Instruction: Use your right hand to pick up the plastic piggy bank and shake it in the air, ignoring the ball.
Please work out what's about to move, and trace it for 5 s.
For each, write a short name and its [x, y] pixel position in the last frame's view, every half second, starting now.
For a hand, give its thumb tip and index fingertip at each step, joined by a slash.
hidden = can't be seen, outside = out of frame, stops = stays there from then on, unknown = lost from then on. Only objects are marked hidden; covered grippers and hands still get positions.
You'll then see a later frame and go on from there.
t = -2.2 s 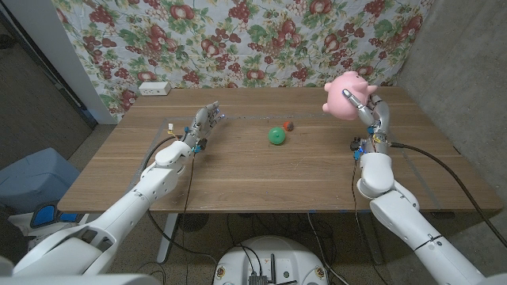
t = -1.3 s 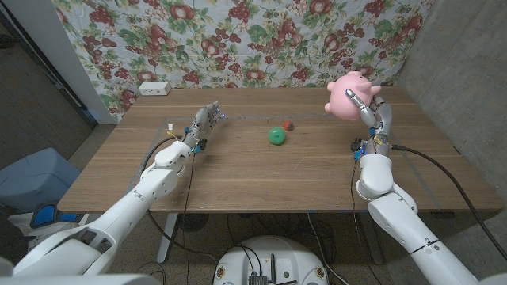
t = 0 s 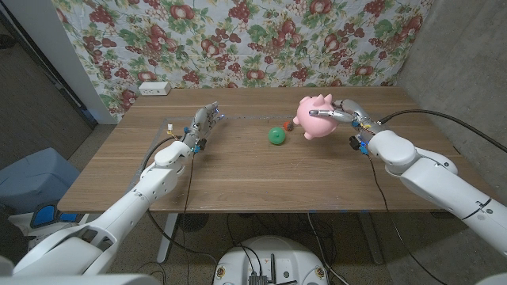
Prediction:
pink piggy bank: [316, 116] [317, 115] [330, 106] [343, 98] [347, 94] [347, 94] [344, 94] [329, 100] [318, 109] [322, 106] [326, 102]
right hand: [311, 112]/[330, 104] [311, 111]/[331, 102] [325, 102]/[346, 97] [338, 93]/[360, 92] [343, 89]/[366, 90] [343, 89]/[365, 90] [340, 89]/[362, 90] [324, 96]/[346, 92] [312, 106]/[333, 98] [316, 102]/[338, 96] [321, 99]/[342, 93]

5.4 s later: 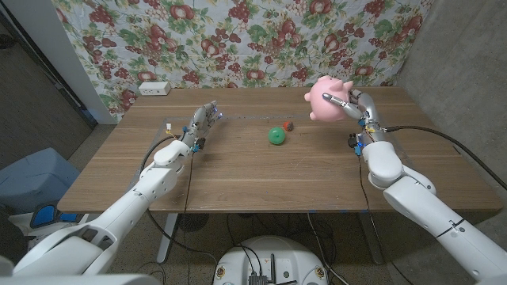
pink piggy bank: [329, 99] [341, 94] [345, 92] [335, 94] [327, 98] [321, 103] [315, 108] [310, 112] [304, 118] [298, 125] [294, 133]
right hand: [324, 96]/[346, 91] [336, 90]/[359, 89] [341, 87]/[364, 88] [331, 90]/[354, 88] [322, 96]/[345, 89] [313, 101]/[337, 91] [306, 108]/[330, 94] [300, 115]/[323, 96] [294, 122]/[315, 99] [288, 131]/[307, 106] [284, 139]/[302, 113]

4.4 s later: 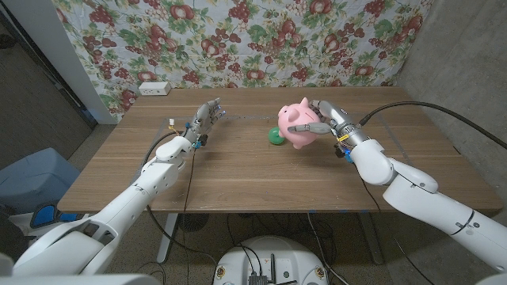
pink piggy bank: [299, 123] [295, 131] [292, 138] [291, 143] [291, 148] stops
right hand: [288, 129]/[308, 105] [285, 137]/[303, 112] [282, 144]/[299, 118] [281, 149]/[297, 123] [280, 154]/[295, 128] [280, 156]/[294, 130] [280, 157]/[294, 131] [280, 157]/[293, 132] [279, 155]/[292, 132] [280, 149]/[292, 128] [282, 142]/[291, 123]

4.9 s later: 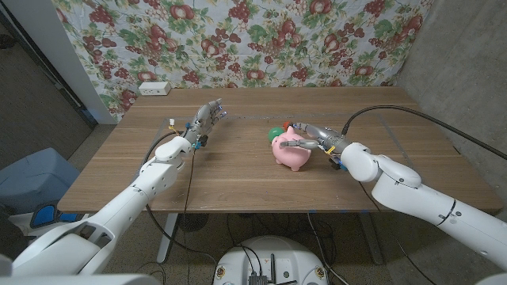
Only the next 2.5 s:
right hand: [280, 144]/[290, 124] [286, 134]/[296, 118] [292, 123]/[301, 112] [301, 117]/[306, 107] [312, 114]/[310, 101] [321, 112]/[314, 97]

